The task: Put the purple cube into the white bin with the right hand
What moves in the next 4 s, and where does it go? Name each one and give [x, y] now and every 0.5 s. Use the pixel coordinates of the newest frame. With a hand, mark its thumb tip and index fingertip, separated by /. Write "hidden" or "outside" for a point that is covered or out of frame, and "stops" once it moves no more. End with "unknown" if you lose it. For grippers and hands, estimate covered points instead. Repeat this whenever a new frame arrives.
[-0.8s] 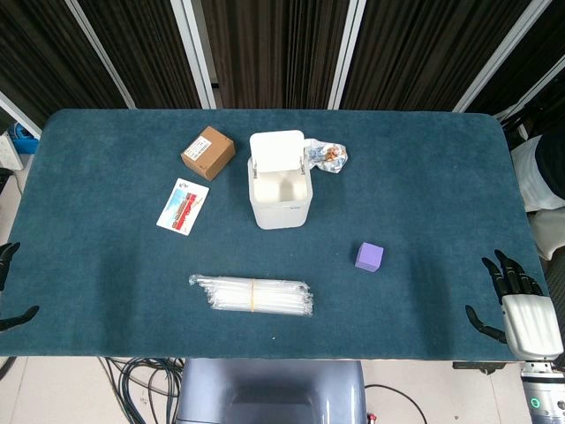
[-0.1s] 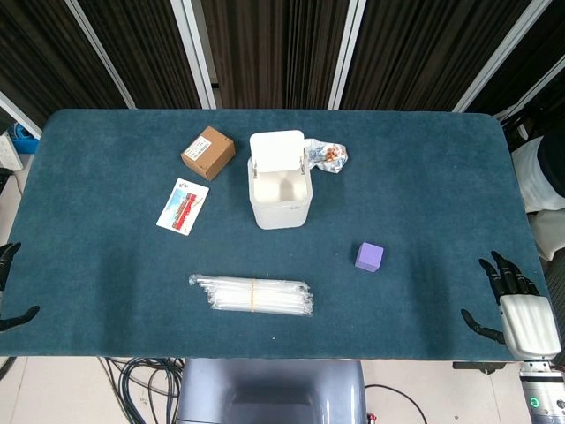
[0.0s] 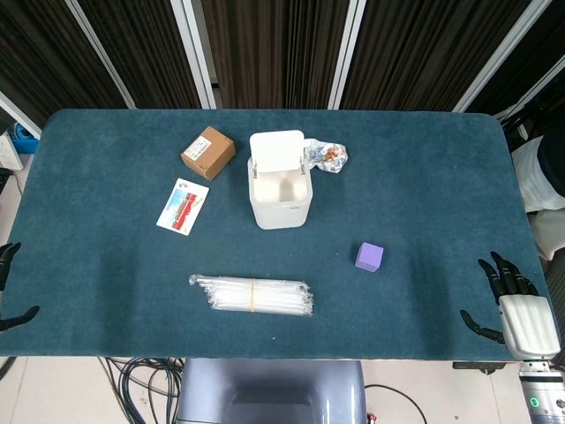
purple cube: [369, 257] [369, 257] [369, 257] [367, 252] [376, 210] [320, 185] [273, 181] [281, 198] [289, 206]
right robot hand: [461, 311]/[478, 260] [429, 313]/[436, 257] [381, 283]/[382, 236] [362, 263]/[367, 234] [369, 221]/[379, 191] [312, 198]/[320, 166] [268, 195]/[270, 162] [273, 207]/[271, 162] [331, 207]/[333, 158]

